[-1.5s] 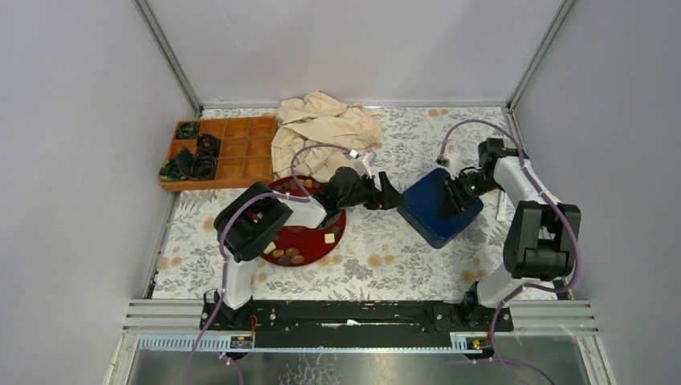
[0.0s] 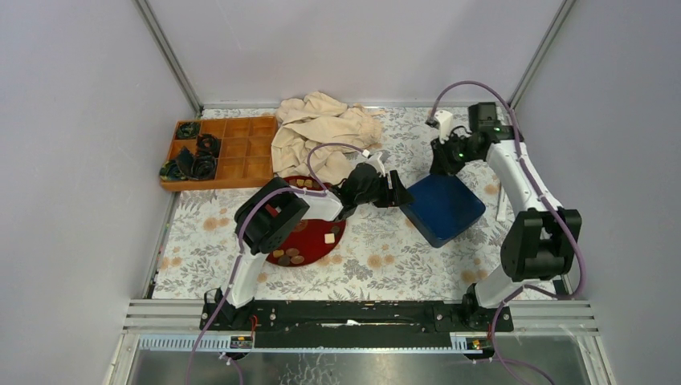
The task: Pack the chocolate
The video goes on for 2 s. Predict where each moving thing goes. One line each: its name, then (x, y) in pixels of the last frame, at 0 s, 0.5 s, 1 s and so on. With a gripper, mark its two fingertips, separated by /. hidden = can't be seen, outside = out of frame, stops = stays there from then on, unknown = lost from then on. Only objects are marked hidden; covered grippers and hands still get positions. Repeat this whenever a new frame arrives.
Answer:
robot's left gripper: (398, 199)/(411, 198) (397, 198)/(408, 197) (398, 199)/(408, 198) (387, 192)/(404, 193) (318, 125)/(346, 134)
robot's right gripper: (431, 173)/(432, 172) (415, 190)/(416, 190) (459, 182)/(461, 181) (472, 184)/(482, 178) (473, 143)/(507, 132)

